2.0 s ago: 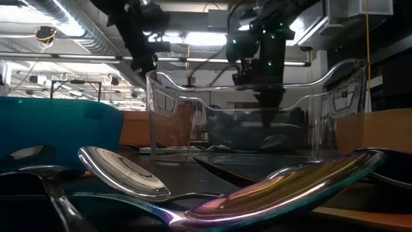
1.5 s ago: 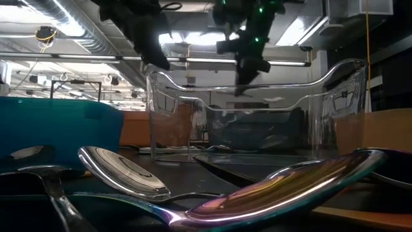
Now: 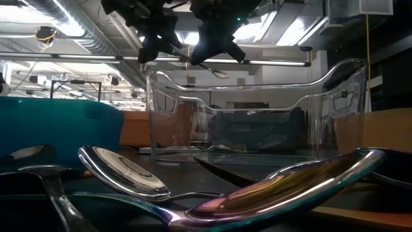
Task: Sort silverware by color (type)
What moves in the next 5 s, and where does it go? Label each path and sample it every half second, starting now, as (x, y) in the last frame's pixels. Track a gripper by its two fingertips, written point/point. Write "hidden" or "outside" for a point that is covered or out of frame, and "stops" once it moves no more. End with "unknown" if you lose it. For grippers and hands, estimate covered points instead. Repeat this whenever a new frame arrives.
small silver spoon: (198, 63) (197, 59) (198, 58) (196, 60) (182, 72) (158, 86) (136, 106) hidden hidden hidden hidden
left gripper: (141, 63)/(182, 48) (141, 63)/(182, 51) (140, 63)/(180, 56) (138, 64)/(178, 59) (130, 68)/(169, 68) (133, 83)/(150, 83) (130, 107)/(133, 106) (130, 123)/(133, 122) (126, 123)/(131, 121) stops
right gripper: (192, 64)/(196, 64) (186, 58)/(189, 57) (186, 57)/(190, 57) (188, 56)/(192, 56) (200, 50)/(204, 52) (216, 49)/(220, 53) (221, 50)/(225, 54) (218, 50)/(223, 53) (218, 50)/(223, 53) (218, 50)/(223, 53) (226, 55)/(231, 58)

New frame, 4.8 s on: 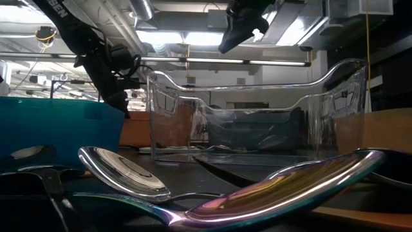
left gripper: (126, 123)/(131, 121) (127, 123)/(133, 121) (140, 107)/(145, 105) (153, 91)/(158, 90) (148, 86)/(153, 85) (141, 93)/(144, 92) (125, 114)/(128, 113) (109, 139)/(117, 137) (107, 144)/(114, 143) (107, 147)/(112, 146) (134, 113)/(138, 112)
right gripper: (218, 50)/(223, 53) (239, 62)/(245, 64) (253, 76)/(258, 79) (266, 90)/(272, 94) (270, 103)/(275, 107) (268, 105)/(273, 108) (268, 105)/(272, 108) (268, 105)/(272, 108) (268, 105)/(272, 108) (268, 105)/(272, 108) (270, 94)/(274, 96)

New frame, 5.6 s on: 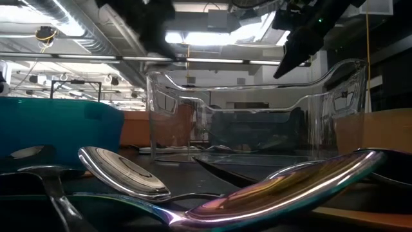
dark metal utensil: (179, 61) (219, 56) (242, 88) (247, 107) (246, 114) (245, 117) (245, 118) hidden hidden hidden hidden
left gripper: (173, 61)/(177, 59) (217, 57)/(221, 55) (240, 87)/(244, 86) (239, 109)/(243, 107) (237, 116)/(240, 114) (236, 117)/(239, 116) (236, 118)/(239, 116) (234, 118)/(242, 116) (238, 111)/(246, 108) outside outside

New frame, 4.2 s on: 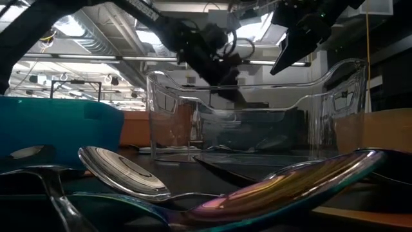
left gripper: (241, 106)/(248, 103) outside outside (143, 22)/(173, 21) (135, 53)/(166, 51) (133, 62)/(164, 60) stops
right gripper: (270, 72)/(272, 75) (269, 74)/(272, 77) (268, 76)/(271, 79) (257, 84)/(261, 87) (237, 103)/(244, 106) (228, 125)/(235, 127) (228, 136)/(235, 139) (229, 140)/(237, 143) (232, 142)/(238, 143) (234, 142)/(238, 144) (237, 140)/(241, 141)

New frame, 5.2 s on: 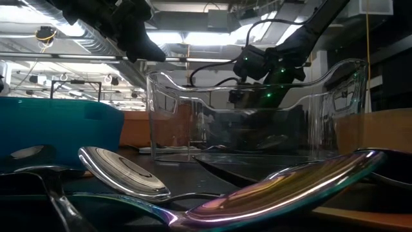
dark metal utensil: hidden hidden hidden hidden hidden hidden hidden hidden (237, 108) (251, 103) hidden
right gripper: (238, 139)/(242, 140) (238, 139)/(243, 140) (235, 137)/(241, 139) (230, 134)/(238, 137) (229, 140)/(236, 142) (232, 143)/(236, 144) (232, 143)/(236, 144) (235, 136)/(239, 136) (238, 113)/(241, 114) (254, 103)/(257, 104) (263, 118)/(266, 119)

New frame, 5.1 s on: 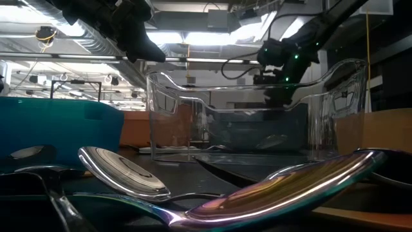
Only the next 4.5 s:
left gripper: (133, 63)/(165, 61) (133, 63)/(165, 61) (133, 63)/(165, 61) (133, 63)/(165, 61) (133, 63)/(165, 61) (133, 63)/(165, 61) (134, 61)/(166, 59) (139, 54)/(173, 48) (144, 47)/(179, 36) (148, 66)/(186, 61)
right gripper: (264, 122)/(267, 123) (264, 134)/(268, 135) (265, 141)/(268, 142) (264, 141)/(269, 142) (264, 141)/(270, 141) (264, 139)/(271, 141) (265, 137)/(272, 138) (268, 126)/(274, 128) (271, 116)/(276, 119) (272, 114)/(277, 117)

